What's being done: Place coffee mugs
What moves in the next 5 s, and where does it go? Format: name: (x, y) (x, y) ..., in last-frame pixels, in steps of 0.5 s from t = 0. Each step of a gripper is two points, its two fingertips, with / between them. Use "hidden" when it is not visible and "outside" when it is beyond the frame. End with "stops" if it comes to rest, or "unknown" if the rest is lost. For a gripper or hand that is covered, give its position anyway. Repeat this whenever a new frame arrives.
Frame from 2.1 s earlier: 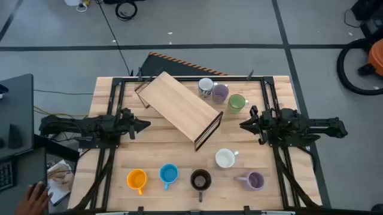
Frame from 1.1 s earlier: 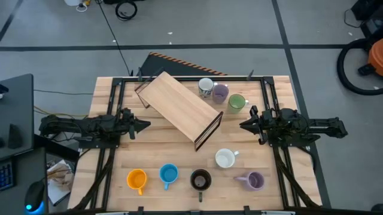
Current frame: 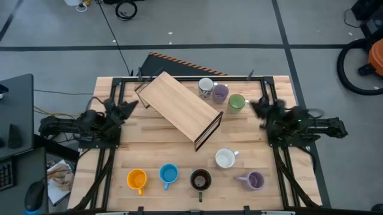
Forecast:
robot's left gripper: (138, 100)/(138, 101) (120, 88)/(119, 89) (123, 84)/(122, 85) (122, 82)/(122, 82) (134, 87)/(134, 88) (138, 91)/(139, 94) (143, 94)/(145, 97) stops
robot's right gripper: (252, 98)/(252, 97) (281, 78)/(280, 78) (278, 75)/(277, 75) (262, 81)/(262, 81) (246, 96)/(247, 95) (237, 99)/(239, 96) (233, 100)/(236, 96) (233, 108)/(236, 102) (234, 111)/(236, 107) (235, 111)/(236, 108) (236, 111)/(236, 111)

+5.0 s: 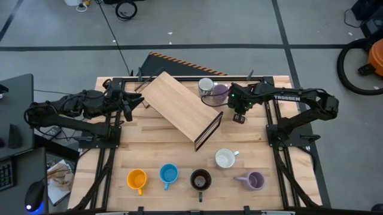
green mug: hidden (236, 100) (229, 95) (210, 99) (209, 106) stops
robot's left gripper: (143, 95)/(145, 98) (145, 93)/(147, 96) (154, 98)/(156, 101) (160, 101)/(161, 104) (155, 99)/(157, 103) stops
robot's right gripper: (236, 111)/(236, 110) (236, 106)/(237, 105) (230, 99)/(231, 98) (213, 107)/(213, 106) (213, 116)/(212, 115) (214, 118)/(213, 115) (214, 117)/(212, 113) (210, 103)/(210, 98) (217, 86)/(217, 83) (222, 89)/(223, 85) (225, 90)/(226, 87)

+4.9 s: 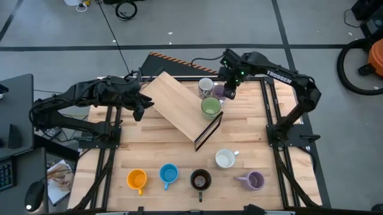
purple mug with white handle: (220, 93) (220, 93) (220, 93) (220, 93) (220, 93) (222, 93) (226, 93) (227, 83) (216, 72) (201, 74) (192, 82)
robot's left gripper: (153, 99)/(155, 103) (153, 99)/(155, 103) (153, 99)/(155, 103) (152, 98)/(154, 102) (152, 98)/(154, 102) (152, 98)/(154, 102) (153, 97)/(155, 101) (153, 97)/(155, 101) (154, 95)/(157, 99) (159, 94)/(161, 98) (159, 92)/(161, 96)
robot's right gripper: (224, 90)/(225, 87) (228, 91)/(231, 89) (226, 88)/(232, 85) (223, 91)/(228, 89) (224, 93)/(228, 91) (226, 93)/(228, 93) (231, 91)/(232, 91) (234, 78)/(234, 78) (223, 65)/(223, 65) (207, 73)/(208, 73) (194, 77)/(194, 76)

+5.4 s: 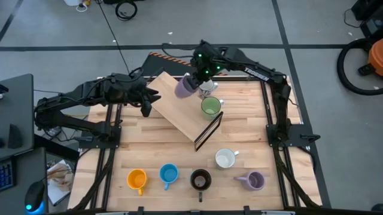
purple mug with white handle: (186, 87) (190, 93) (193, 96) (193, 96) (191, 96) stops
robot's left gripper: (159, 92)/(161, 96) (159, 92)/(161, 96) (159, 92)/(161, 96) (159, 92)/(161, 96) (159, 92)/(161, 96) (169, 96)/(171, 100) (179, 101)/(180, 106) (187, 92)/(188, 97) (193, 100)/(193, 105) (191, 99)/(192, 104) (188, 97)/(189, 102)
robot's right gripper: (192, 83)/(192, 83) (194, 89)/(195, 89) (199, 91)/(200, 90) (199, 91)/(200, 90) (196, 90)/(198, 89) (192, 90)/(194, 88) (192, 80)/(195, 78) (210, 65)/(213, 63) (223, 63)/(226, 61) (221, 67)/(224, 64) (219, 66)/(223, 64)

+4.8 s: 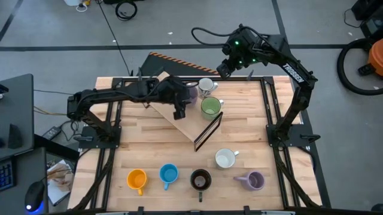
purple mug with white handle: (190, 96) (188, 96) (187, 95) (187, 95) (188, 94) (188, 94) (188, 94) (188, 94) (187, 94) (187, 93) (176, 91)
robot's left gripper: (190, 97)/(191, 102) (188, 97)/(189, 102) (188, 98)/(189, 103) (187, 98)/(189, 103) (187, 93)/(189, 98) (192, 90)/(195, 95) (192, 92)/(194, 96) (192, 92)/(194, 96) (192, 95)/(194, 99) (191, 99)/(192, 100) (177, 98)/(178, 99)

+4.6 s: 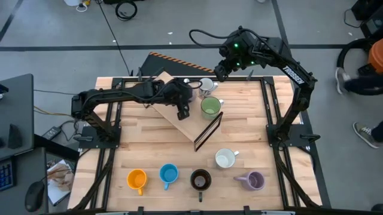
purple mug with white handle: (187, 93) (174, 90) (164, 71) (162, 68) (162, 71) (162, 73) stops
robot's left gripper: (190, 100)/(190, 101) (174, 97)/(174, 98) (165, 79)/(165, 80) (162, 76)/(162, 77) (160, 80)/(160, 81) stops
robot's right gripper: (216, 68)/(219, 65) (216, 70)/(219, 66) (211, 72)/(213, 68) (208, 73)/(211, 69) (206, 74)/(209, 71) (204, 74)/(207, 71) (204, 75)/(207, 71) (204, 76)/(206, 73) stops

